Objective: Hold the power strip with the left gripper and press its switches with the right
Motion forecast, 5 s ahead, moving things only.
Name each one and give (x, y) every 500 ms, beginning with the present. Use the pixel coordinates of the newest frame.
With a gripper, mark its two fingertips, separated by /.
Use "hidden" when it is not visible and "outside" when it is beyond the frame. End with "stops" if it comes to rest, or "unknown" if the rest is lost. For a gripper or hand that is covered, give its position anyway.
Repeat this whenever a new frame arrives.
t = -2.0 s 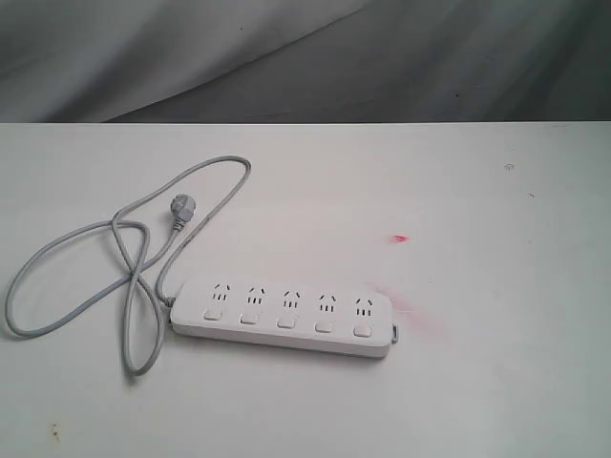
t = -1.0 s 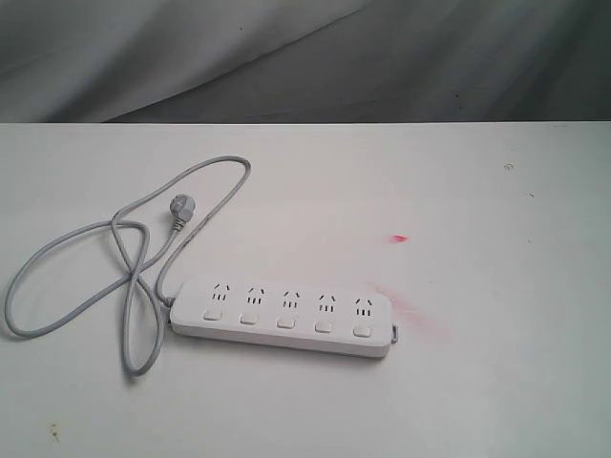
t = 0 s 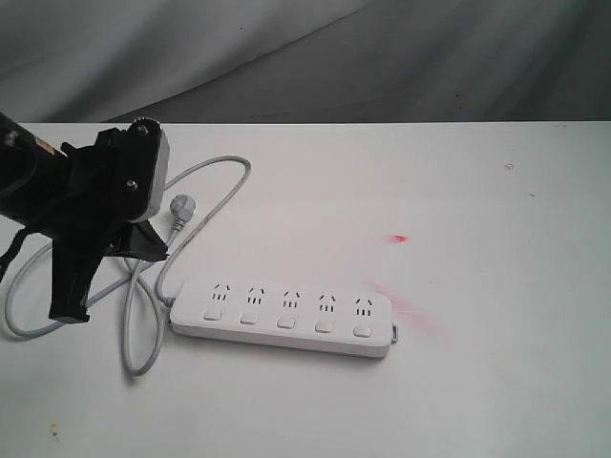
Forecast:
white power strip: (283, 318) (283, 318) (283, 318) (283, 318) (283, 318) (283, 318) (283, 318) (283, 318) (290, 319) (296, 321) (298, 322)
left gripper: (166, 248)/(166, 257) (198, 237)/(200, 265) (212, 221)/(217, 290) (218, 232)/(217, 312) (223, 249)/(215, 333) (198, 246)/(197, 324) (203, 266)/(200, 342) (204, 275)/(201, 349) (208, 278)/(207, 346) (212, 282)/(212, 343) (213, 282)/(213, 343)

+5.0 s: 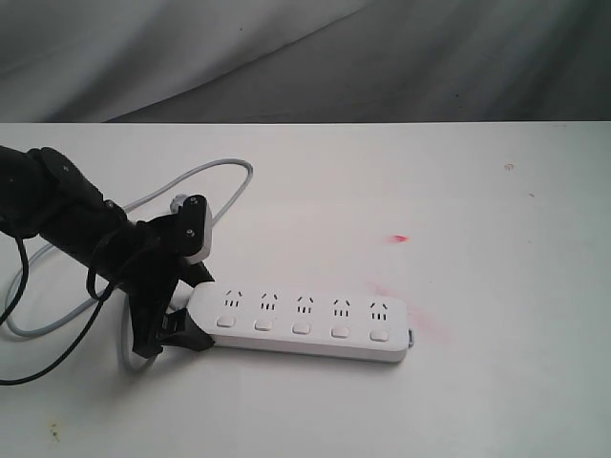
right gripper: outside outside outside outside outside (411, 202)/(409, 217) (283, 236)/(285, 242) (242, 271)/(242, 276) (224, 296)/(224, 301) (213, 312)/(213, 316) (201, 301)/(202, 306)

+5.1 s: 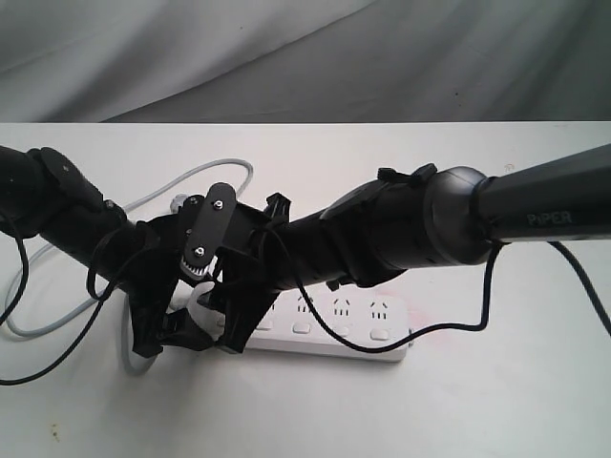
right gripper: (199, 299)/(200, 303) (208, 307)/(209, 311) (216, 313)/(216, 318) (216, 314)/(216, 319) (217, 315)/(217, 320) (217, 315)/(217, 320) (218, 316)/(218, 321) (226, 306)/(226, 311) (244, 302)/(244, 307) (256, 314)/(256, 318) (258, 317)/(258, 322)

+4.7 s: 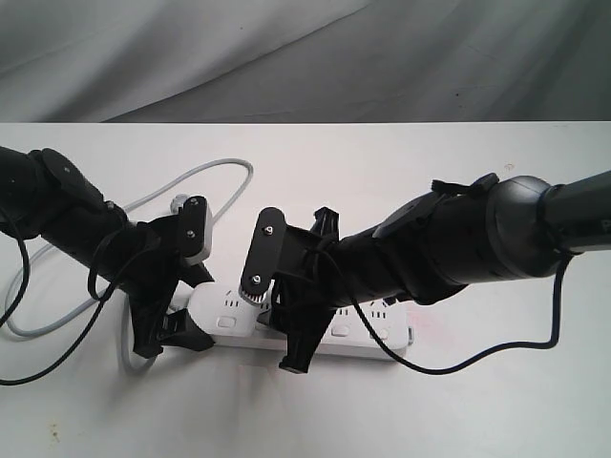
right gripper: (259, 316)/(259, 321) (258, 318)/(258, 323) (247, 319)/(247, 323) (264, 296)/(264, 301) (291, 311)/(291, 316) (287, 314)/(287, 318) (283, 316)/(283, 321) (300, 322)/(300, 327) (336, 310)/(336, 314) (340, 309)/(340, 313) (336, 318)/(336, 323)

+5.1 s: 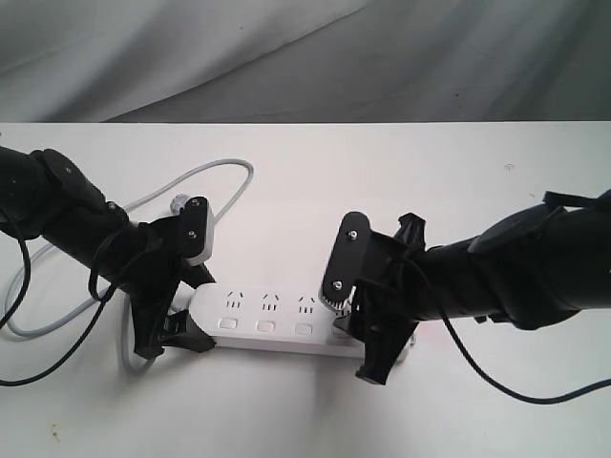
right gripper: (335, 321)/(335, 325) (333, 320)/(333, 325) (332, 320)/(332, 325) (334, 314)/(334, 319) (343, 305)/(343, 309) (354, 305)/(354, 310) (365, 306)/(365, 311) (371, 313)/(371, 318) (369, 325)/(369, 330) (370, 317)/(370, 321) (387, 252)/(387, 256)

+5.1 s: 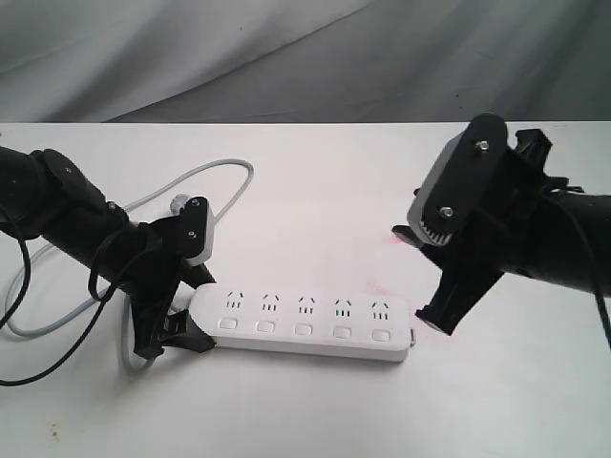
right gripper: (393, 227)/(394, 232) (454, 248)/(449, 258) (470, 238)/(463, 247) outside outside outside outside outside outside outside outside

